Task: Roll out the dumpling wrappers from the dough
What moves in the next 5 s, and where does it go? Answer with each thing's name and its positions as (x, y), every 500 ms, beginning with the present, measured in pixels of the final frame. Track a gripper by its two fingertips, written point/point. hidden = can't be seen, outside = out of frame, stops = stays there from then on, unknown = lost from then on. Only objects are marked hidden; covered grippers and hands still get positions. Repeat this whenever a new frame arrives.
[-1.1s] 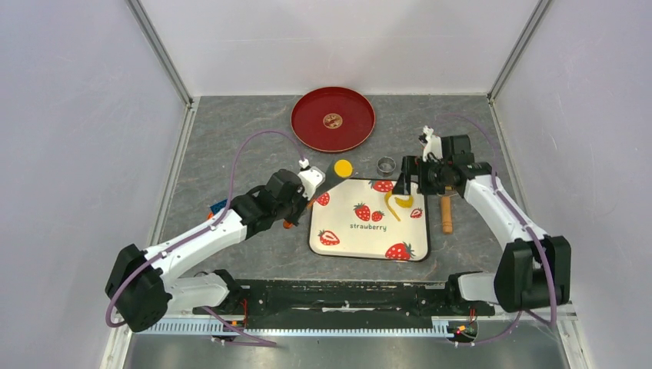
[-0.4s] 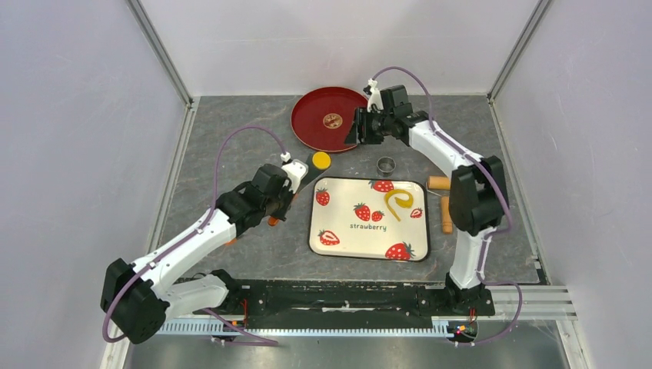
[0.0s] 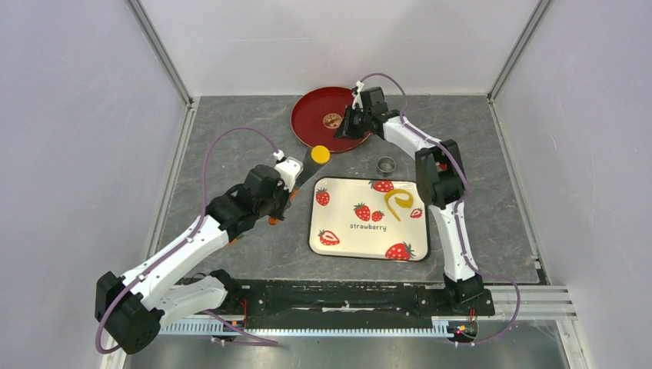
round red plate: (332, 119) (337, 126) (347, 151) (348, 169) stops
yellow dough disc: (320, 154) (322, 158) (320, 161) (321, 165) (332, 163) (342, 162) hidden (350, 169) stops
metal scraper with orange handle: (298, 184) (300, 189) (300, 191) (301, 193) (312, 188) (323, 184) (331, 183) (329, 183) (332, 182) (331, 181) (321, 184)
strawberry print tray: (369, 219) (369, 220) (373, 230) (380, 251) stops
curled yellow dough strip: (398, 203) (398, 203) (398, 209) (400, 222) stops
metal ring cutter: (386, 166) (387, 167) (396, 175) (402, 179) stops
robot's left gripper: (287, 202)/(288, 202) (289, 206)/(290, 206) (288, 208)/(289, 208) (288, 210)/(290, 210) (299, 200)/(300, 201) (312, 200)/(313, 200) (318, 197)/(319, 198) (317, 197)/(317, 198) (318, 196)/(319, 196) (316, 193)/(317, 194) (303, 193)/(304, 194)
robot's right gripper: (336, 136)/(336, 136) (344, 154)/(344, 154) (352, 188)/(352, 188) (351, 202)/(352, 202) (348, 163)/(348, 163) (341, 163)/(341, 163) (339, 170)/(339, 170) (341, 169)/(341, 169) (344, 170)/(344, 170) stops

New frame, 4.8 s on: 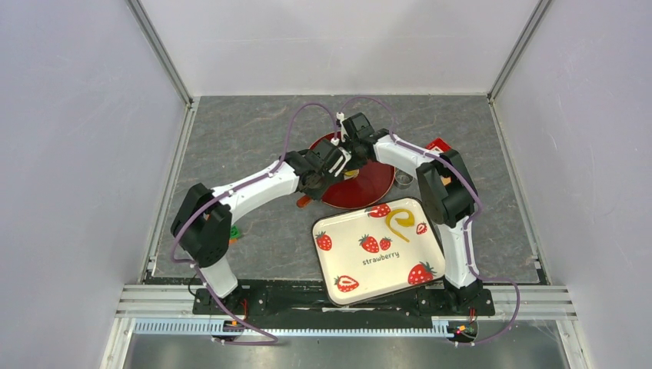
metal scraper with orange handle: (330, 180) (309, 188) (300, 199) (294, 211) (280, 208) stops
robot's left gripper: (314, 193)/(315, 194) (294, 196)/(295, 197) (293, 216)/(294, 216) (289, 225)/(290, 225) (276, 221)/(277, 221) (268, 211)/(290, 207) (262, 189)/(282, 184) (245, 186)/(268, 184) (234, 192)/(257, 188) (234, 184)/(257, 182) (231, 179)/(255, 176)
robot's right gripper: (345, 169)/(345, 169) (341, 173)/(347, 172) (345, 186)/(368, 182) (370, 214)/(395, 209) (378, 222)/(403, 217) (386, 222)/(413, 218) (401, 201)/(431, 199) (437, 210)/(467, 213) (444, 185)/(476, 192) (444, 184)/(475, 189) (444, 179)/(475, 184)

